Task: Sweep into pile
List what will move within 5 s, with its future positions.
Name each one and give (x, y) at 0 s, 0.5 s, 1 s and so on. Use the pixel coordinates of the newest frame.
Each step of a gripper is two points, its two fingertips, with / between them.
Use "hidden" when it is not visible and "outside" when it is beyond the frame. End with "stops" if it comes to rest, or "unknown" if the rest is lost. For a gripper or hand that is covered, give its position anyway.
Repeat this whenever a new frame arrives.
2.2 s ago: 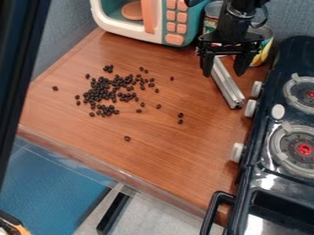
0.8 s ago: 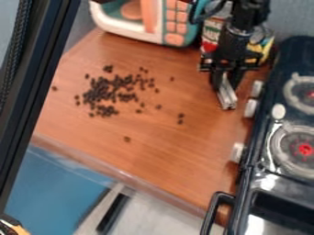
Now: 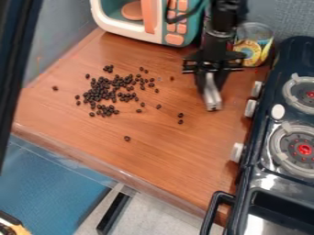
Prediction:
silver metal bar: (210, 85) (186, 84) (167, 85) (148, 85) (129, 87) (108, 87) (92, 84) (113, 76) (158, 83) (165, 104) (173, 125)
black beans: (113, 92) (113, 92) (113, 92) (109, 92) (104, 93) (94, 94) (78, 96) stops
black robot gripper: (202, 93)/(218, 91) (178, 91)/(195, 89) (159, 92)/(176, 90) (140, 92)/(157, 91) (122, 94)/(139, 92) (100, 95)/(117, 93) (86, 93)/(103, 90) (107, 88)/(125, 83) (149, 94)/(168, 91) (155, 111)/(174, 113) (162, 129)/(181, 134)

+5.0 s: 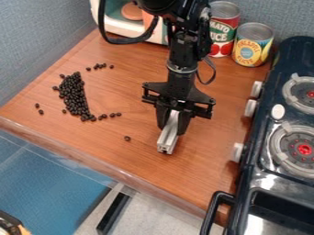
silver metal bar: (173, 125) (149, 119) (139, 102) (150, 98) (152, 107) (154, 117) (122, 109) (83, 99) (64, 94) (80, 84) (110, 80)
black beans: (78, 96) (78, 96) (78, 96) (78, 96) (78, 96) (78, 96) (76, 96) (67, 96) (49, 97) stops
black robot gripper: (162, 129)/(181, 134) (139, 124)/(157, 129) (129, 108)/(147, 111) (140, 105)/(159, 108) (142, 113)/(160, 117) (144, 121)/(161, 126) (113, 113)/(130, 118) (74, 104)/(91, 107) (54, 100)/(72, 102) (71, 91)/(89, 92) (101, 88)/(119, 89)

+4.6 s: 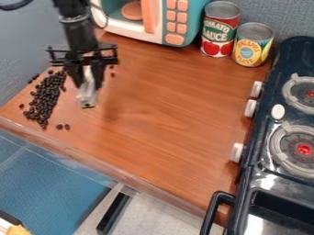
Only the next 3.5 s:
silver metal bar: (88, 79) (115, 81) (132, 79) (109, 72) (79, 71) (81, 75) (128, 75) (160, 104)
black robot gripper: (79, 87)/(98, 88) (107, 88)/(125, 89) (124, 86)/(142, 86) (102, 80)/(118, 77) (73, 80)/(90, 74) (75, 85)/(92, 79) (120, 87)/(139, 83) (151, 114)/(172, 114)

